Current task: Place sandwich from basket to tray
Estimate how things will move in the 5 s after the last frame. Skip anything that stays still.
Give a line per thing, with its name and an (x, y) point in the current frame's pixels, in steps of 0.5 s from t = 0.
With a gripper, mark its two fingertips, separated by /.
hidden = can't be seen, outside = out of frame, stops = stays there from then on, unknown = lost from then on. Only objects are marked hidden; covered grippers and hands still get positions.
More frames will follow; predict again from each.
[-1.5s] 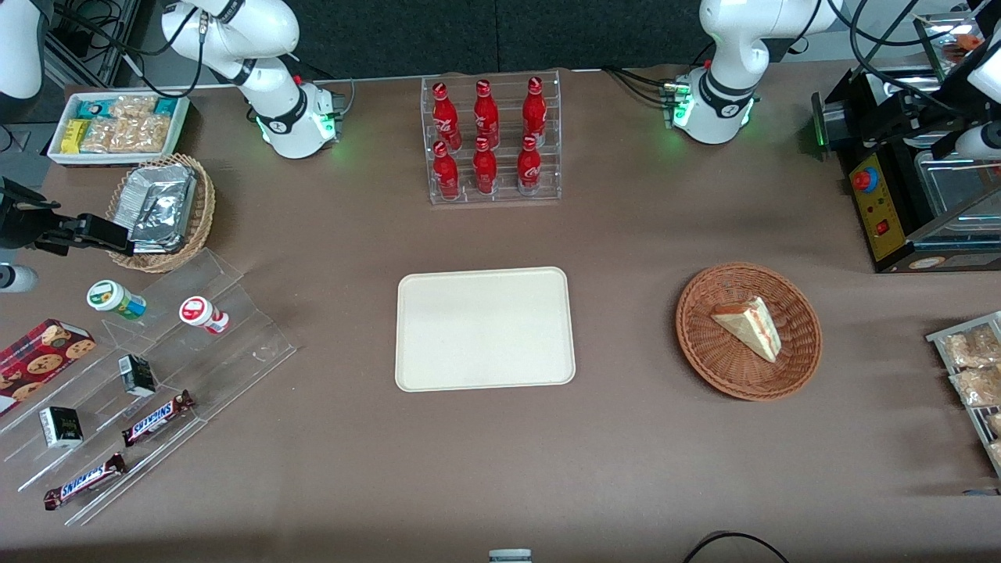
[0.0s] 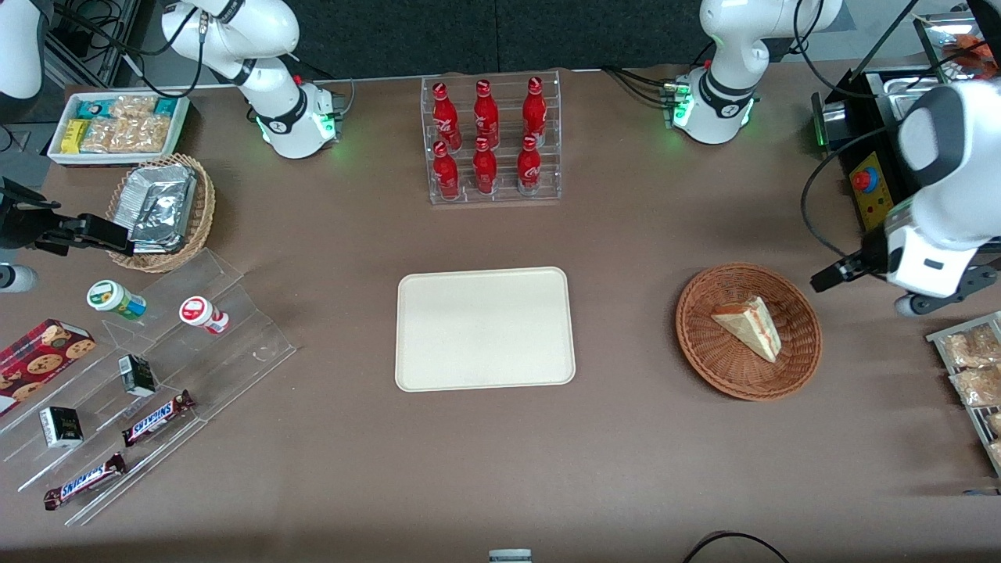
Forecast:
triangular sandwich: (751, 327) (751, 327) (751, 327) (751, 327) (751, 327) (751, 327) (751, 329) (738, 314) (647, 306) (570, 316) (511, 328)
gripper: (815, 287)/(860, 266) (788, 313)/(811, 279) (760, 330)/(778, 294) (753, 332)/(771, 298) (745, 330)/(764, 296) (742, 327)/(760, 295) (742, 319)/(748, 306) (733, 299)/(739, 292) (641, 272)/(647, 269) (532, 288)/(539, 285) (507, 302)/(513, 301)

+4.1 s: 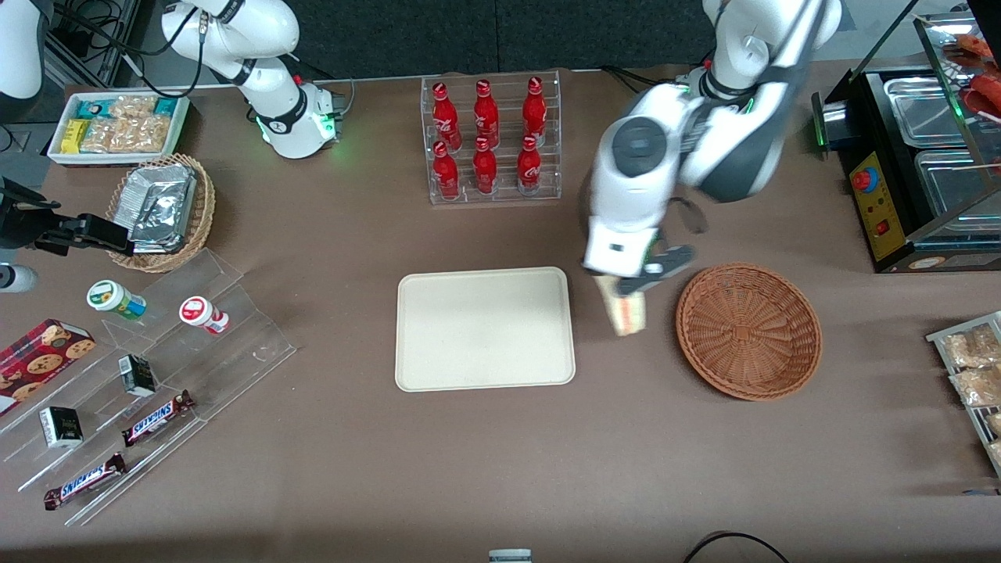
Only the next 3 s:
triangular sandwich: (623, 305) (555, 319) (511, 328) stops
gripper: (611, 273)/(617, 269) (522, 297)/(528, 294) (506, 303)/(512, 301) (493, 308)/(517, 303) (511, 305)/(558, 289) (641, 258)/(695, 232) (820, 172)/(886, 154)

